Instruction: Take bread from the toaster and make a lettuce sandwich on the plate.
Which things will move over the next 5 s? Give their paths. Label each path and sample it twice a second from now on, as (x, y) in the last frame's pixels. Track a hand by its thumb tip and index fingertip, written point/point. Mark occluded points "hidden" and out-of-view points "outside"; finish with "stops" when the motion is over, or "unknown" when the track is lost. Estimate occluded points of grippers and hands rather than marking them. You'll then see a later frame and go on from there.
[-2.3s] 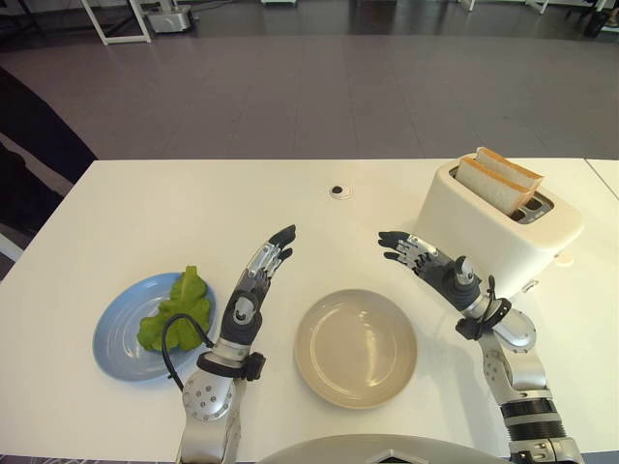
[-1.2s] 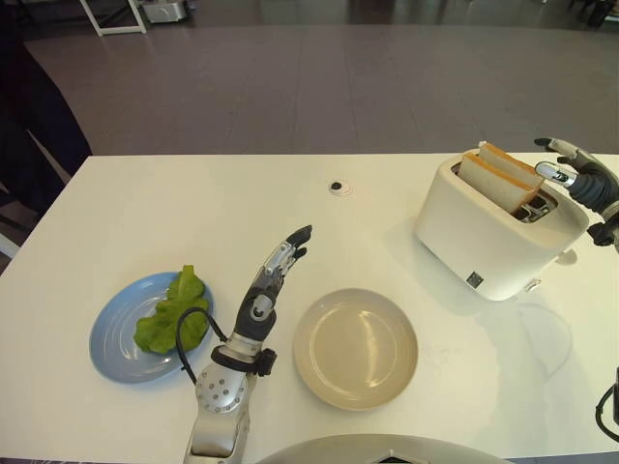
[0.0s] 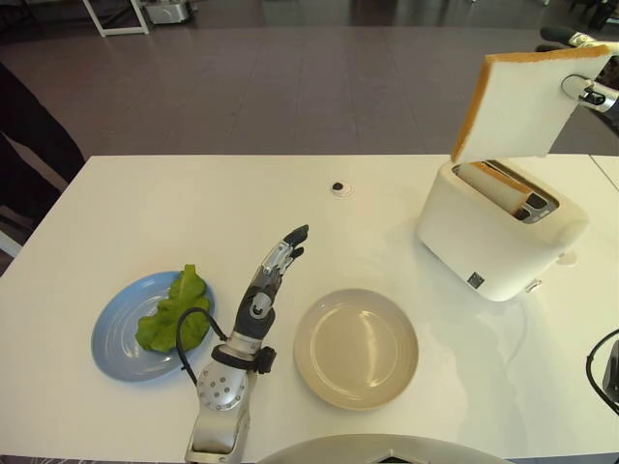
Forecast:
white bread slice: (526, 104) (409, 270) (356, 347) stops
left robot hand: (258, 303)/(308, 226) (253, 297)/(301, 221) (247, 293)/(297, 212) (185, 334)/(160, 294) (182, 326)/(159, 289) (179, 318)/(158, 284) (180, 315)/(162, 284) (183, 314)/(169, 286) (186, 313)/(176, 288) (183, 306)/(166, 278) (181, 298)/(156, 268)
right robot hand: (563, 85)/(542, 33) (423, 247)/(398, 214) (375, 283)/(336, 270) (411, 256)/(353, 232) (410, 258)/(354, 233) (409, 259)/(355, 234) (408, 261)/(355, 235) stops

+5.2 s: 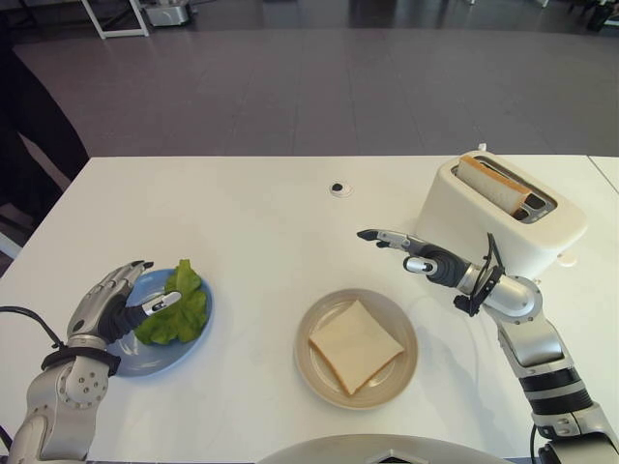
white bread slice: (491, 194) (491, 194) (491, 194) (491, 194) (491, 194) (491, 194) (491, 194) (491, 194) (491, 194) (510, 156) (529, 118)
green lettuce leaf: (176, 308) (173, 309) (169, 309) (191, 283) (366, 315) (358, 333) stops
left robot hand: (180, 295)/(152, 264) (181, 297)/(164, 270) (183, 298)/(176, 275) (206, 275)/(203, 247) (381, 319)/(392, 295) (374, 360)/(389, 338) (380, 381)/(388, 333) (359, 366)/(364, 298) (296, 298)/(309, 220) (294, 302)/(306, 221) (292, 306)/(303, 222)
right robot hand: (404, 263)/(357, 234) (403, 263)/(357, 232) (403, 262)/(358, 230) (403, 261)/(361, 230) (446, 230)/(408, 203) (445, 230)/(408, 202) (444, 231)/(406, 203) (458, 217)/(431, 183) (494, 181)/(494, 131) (529, 144)/(524, 99) (563, 107)/(553, 67)

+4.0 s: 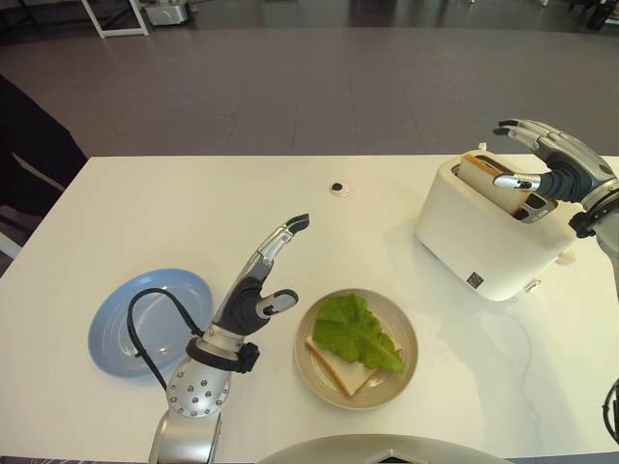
white bread slice: (353, 348) (353, 348) (353, 348) (353, 348) (355, 357) (357, 375) (353, 381) (348, 380) (344, 361) (344, 354) (342, 322)
white bread slice: (491, 194) (510, 156) (529, 118) (404, 279) (367, 331) (368, 350) (362, 351) (351, 354) (350, 334) (351, 326) (350, 298)
green lettuce leaf: (356, 333) (356, 333) (356, 333) (356, 333) (353, 340) (352, 357) (347, 360) (341, 357) (339, 339) (339, 332) (338, 304)
beige plate: (356, 348) (356, 348) (356, 348) (356, 348) (357, 354) (359, 367) (355, 373) (349, 372) (348, 356) (348, 349) (346, 319)
left robot hand: (296, 298)/(309, 220) (294, 302)/(306, 221) (292, 306)/(303, 222) (315, 341)/(320, 235) (342, 389)/(350, 289) (354, 428)/(373, 343) (353, 444)/(385, 375) (341, 446)/(376, 378) (339, 405)/(369, 321) (307, 420)/(312, 380) (320, 380)/(317, 370)
right robot hand: (494, 181)/(494, 131) (529, 144)/(524, 99) (563, 107)/(553, 67) (426, 258)/(403, 234) (381, 309)/(360, 281) (375, 323)/(355, 293) (369, 326)/(350, 295) (391, 276)/(363, 253) (409, 279)/(369, 241) (449, 380)/(425, 353) (406, 387)/(390, 369)

